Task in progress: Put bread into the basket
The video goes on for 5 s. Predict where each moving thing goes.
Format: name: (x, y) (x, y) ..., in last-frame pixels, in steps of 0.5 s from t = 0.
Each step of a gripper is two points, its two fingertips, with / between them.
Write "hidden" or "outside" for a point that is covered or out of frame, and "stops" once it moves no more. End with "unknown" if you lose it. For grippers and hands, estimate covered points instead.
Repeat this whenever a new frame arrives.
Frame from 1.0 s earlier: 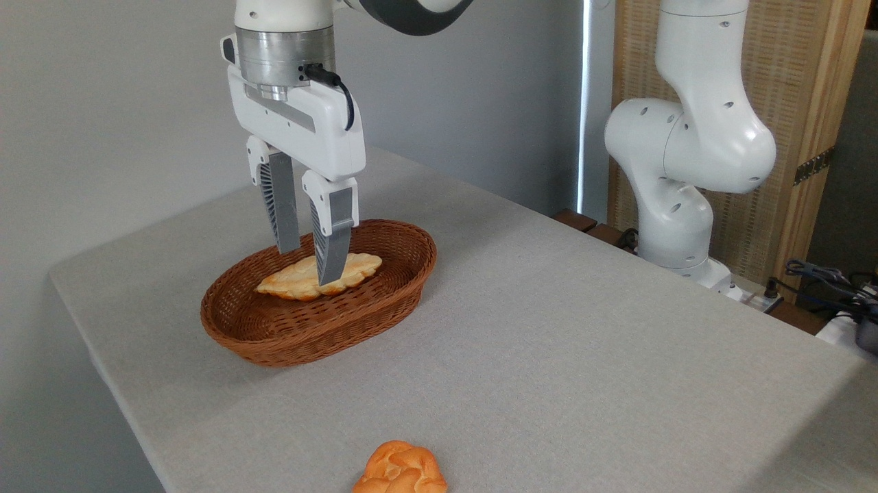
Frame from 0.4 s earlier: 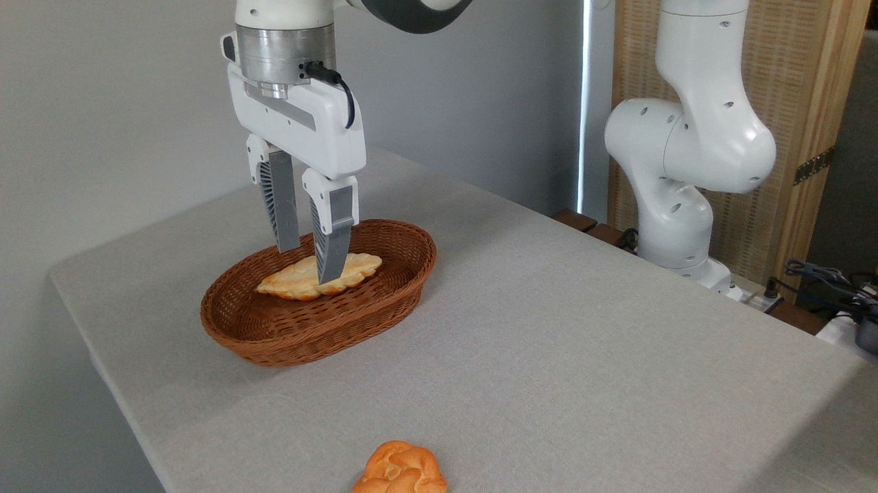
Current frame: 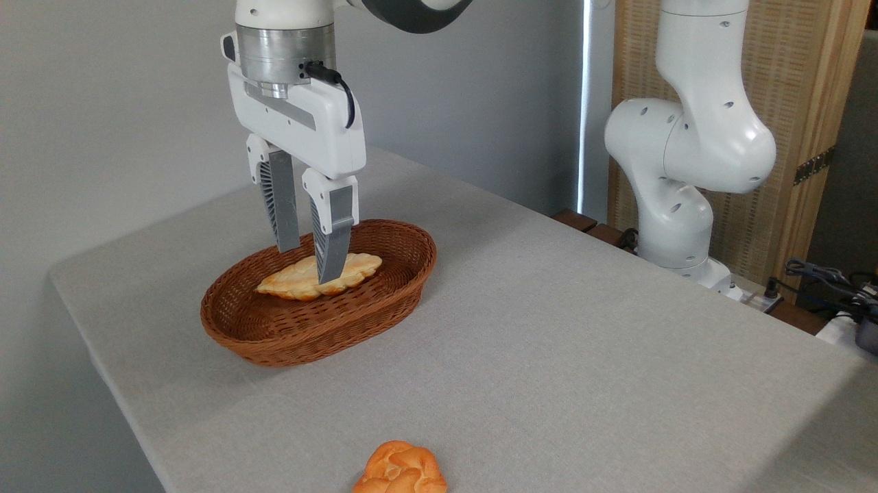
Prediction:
round braided bread roll: (399, 478) (399, 478) (399, 478) (399, 478) (399, 478) (399, 478) (399, 478) (399, 478) (399, 478) (401, 479) (383, 469)
white gripper with grey fingers: (289, 249)/(327, 283) (289, 249)/(327, 282) (289, 249)/(327, 282) (289, 248)/(327, 282) (289, 248)/(327, 282) (291, 246)/(329, 279) (295, 249)/(333, 282) (311, 325)/(358, 360) (348, 434)/(414, 472) (388, 474)/(456, 492) (372, 460)/(428, 492)

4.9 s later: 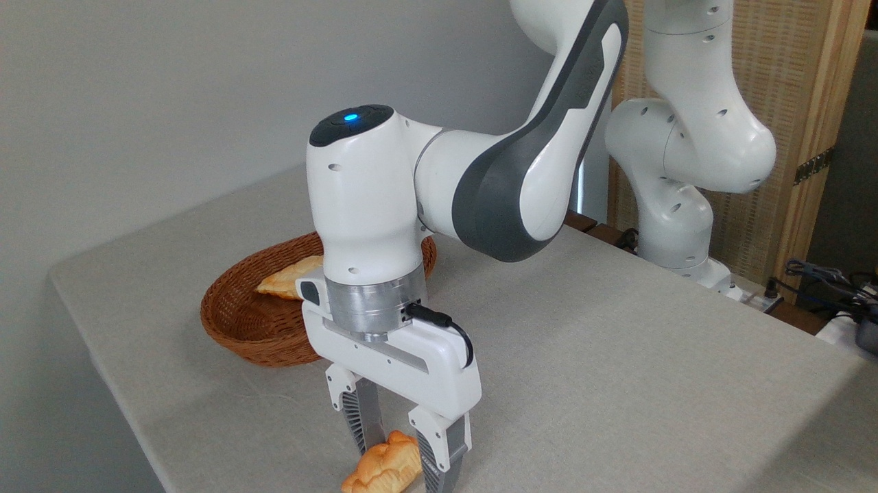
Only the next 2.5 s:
round braided bread roll: (386, 470) (372, 464) (325, 425) (247, 292) (251, 303) (259, 300)
white gripper with grey fingers: (375, 461)/(436, 492) (362, 452)/(397, 489) (313, 407)/(336, 444) (240, 278)/(252, 307) (244, 262)/(258, 286) (248, 257)/(269, 290)

